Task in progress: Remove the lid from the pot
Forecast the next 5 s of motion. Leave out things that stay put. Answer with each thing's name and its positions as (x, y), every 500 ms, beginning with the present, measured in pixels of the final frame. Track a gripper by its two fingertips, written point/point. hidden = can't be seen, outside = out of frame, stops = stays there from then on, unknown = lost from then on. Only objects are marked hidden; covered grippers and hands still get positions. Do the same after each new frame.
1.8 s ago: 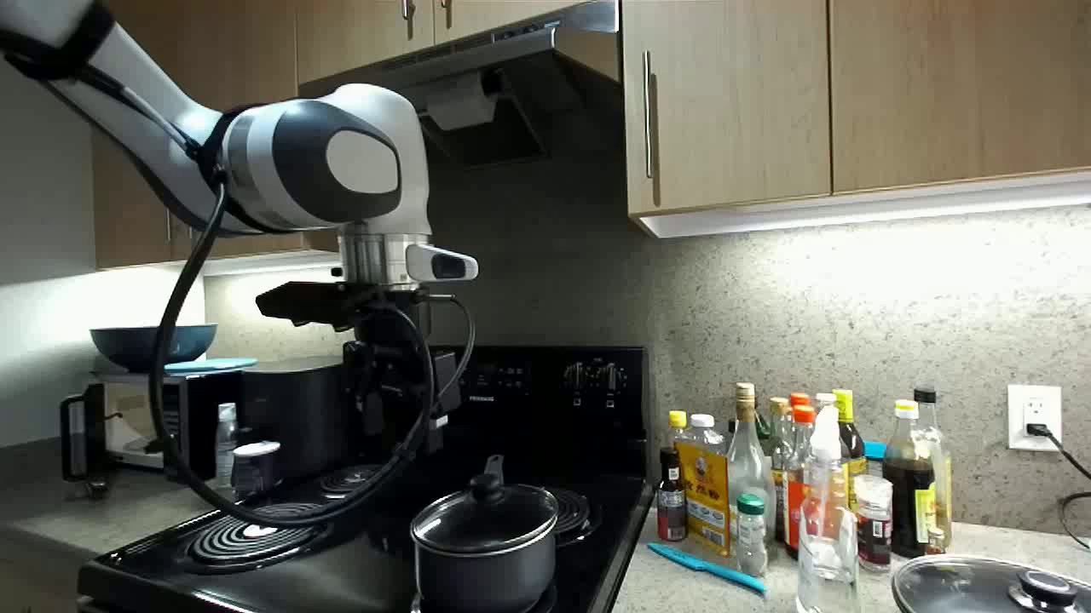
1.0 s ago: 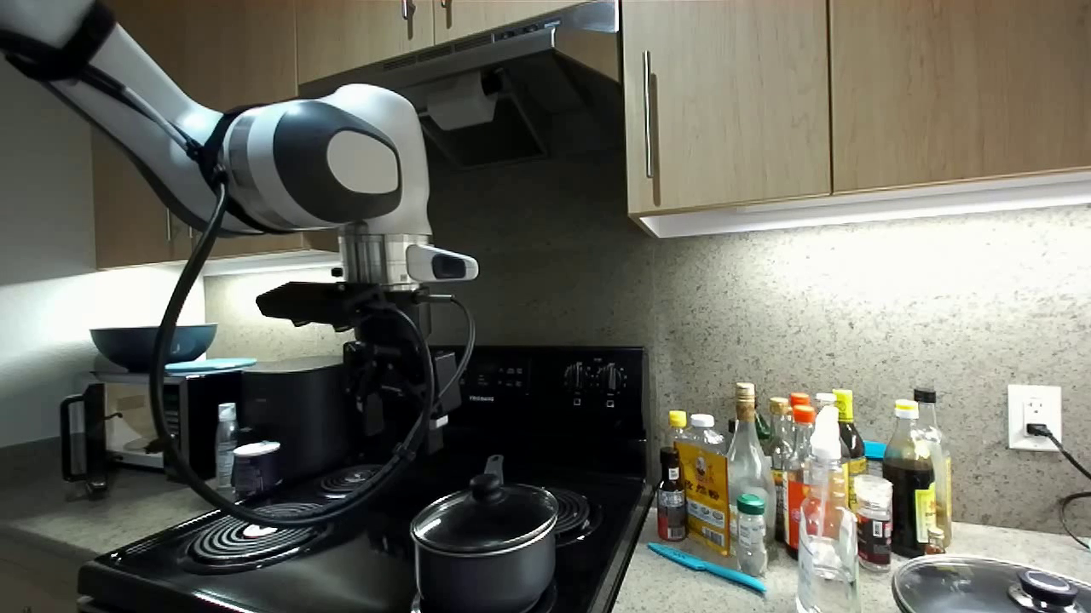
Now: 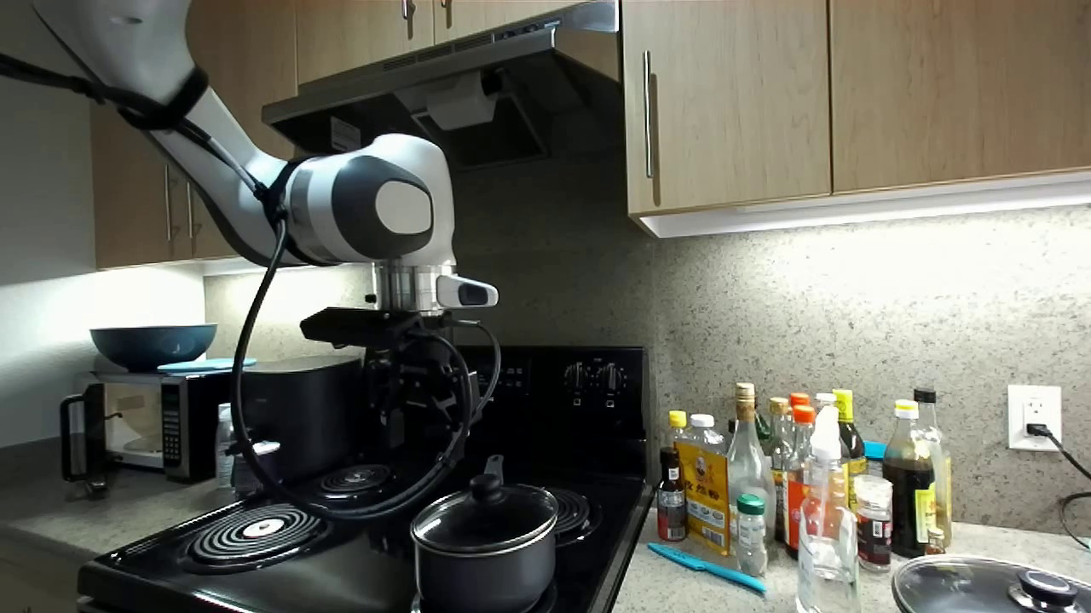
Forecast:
gripper: (454, 460)/(400, 446) (460, 457)/(407, 443) (483, 469)/(433, 455) (490, 473)/(441, 457) (512, 478)/(466, 462) (519, 483)/(476, 466) (521, 491)/(477, 476) (520, 492)/(477, 479) (510, 500)/(465, 487) (510, 500)/(465, 487) (501, 502)/(472, 494)

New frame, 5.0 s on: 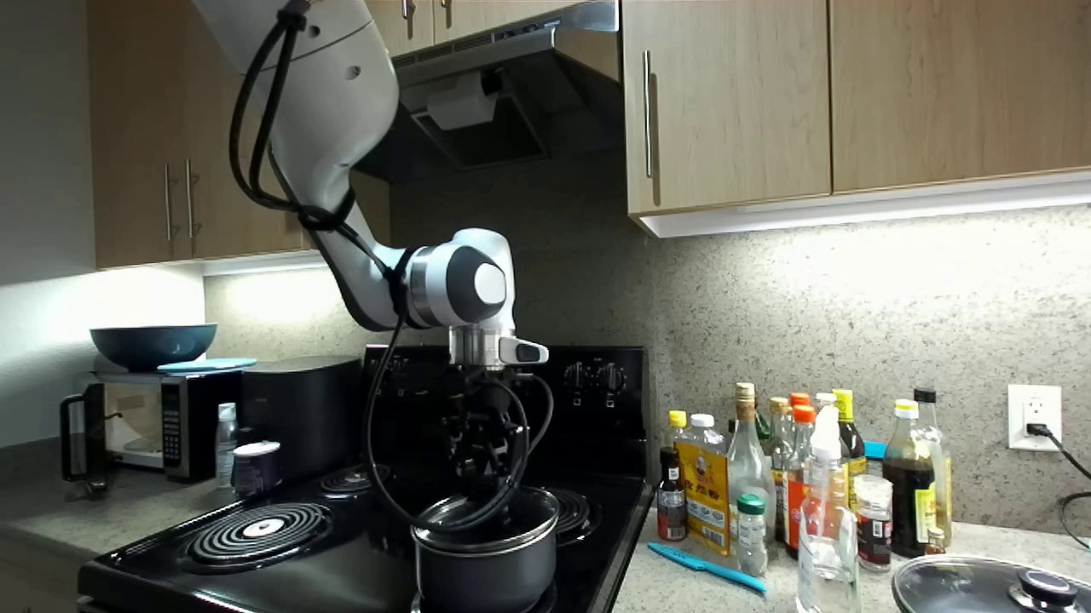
glass lid with black knob: (486, 516) (487, 515) (489, 506) (492, 501) (511, 494) (534, 494) (543, 491) (557, 486) (569, 491) (591, 510) (616, 518)
gripper: (501, 502)/(472, 494) (497, 498)/(475, 492) (498, 492)/(476, 485) (497, 485)/(475, 476) (520, 476)/(497, 470) (541, 475)/(519, 469) (543, 479)/(522, 470) (565, 465)/(548, 451) (568, 471)/(552, 456) (595, 496)/(579, 480) (622, 505)/(607, 486)

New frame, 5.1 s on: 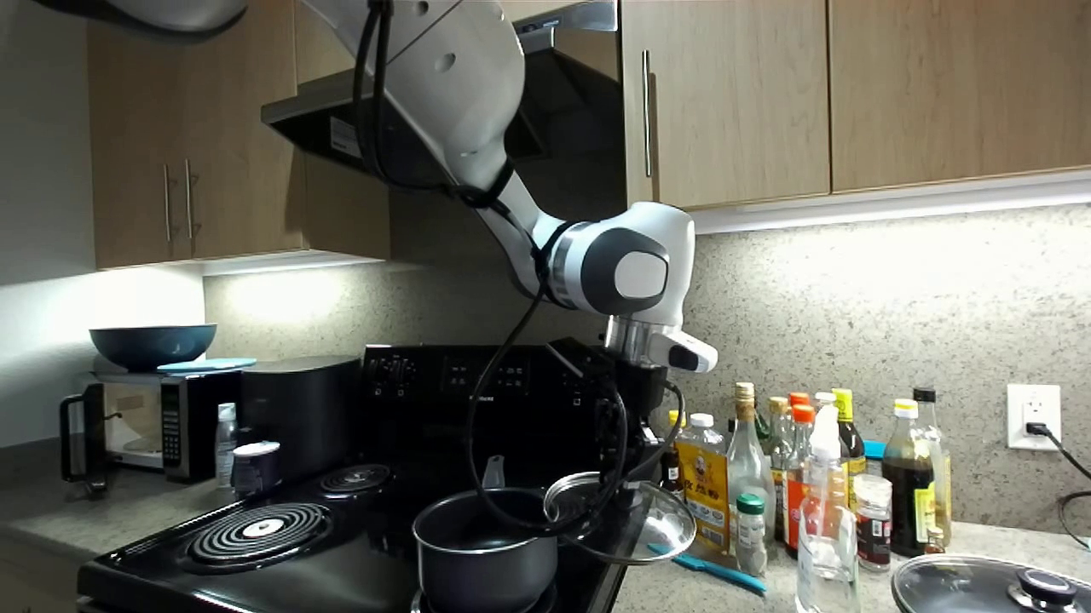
glass lid with black knob: (620, 518) (624, 534) (651, 559) (663, 567) (666, 586) (678, 595) (690, 605) (704, 607) (708, 605) stops
gripper: (623, 504)/(609, 485) (625, 515)/(611, 496) (654, 545)/(639, 524) (667, 551)/(652, 529) (671, 575)/(656, 553) (691, 586)/(677, 563) (697, 605)/(682, 581) (716, 610)/(702, 585) (719, 602)/(706, 578) outside/(703, 589) outside/(709, 600)

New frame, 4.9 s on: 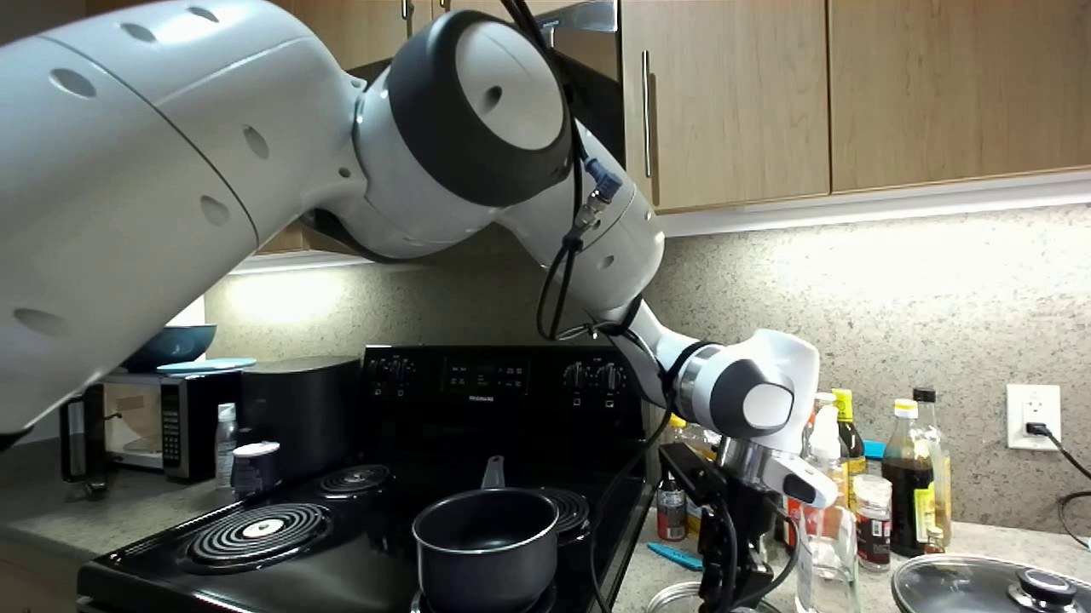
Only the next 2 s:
gripper: outside/(709, 601) outside/(711, 597) outside/(708, 583) (728, 602)/(700, 558) (729, 609)/(701, 564)

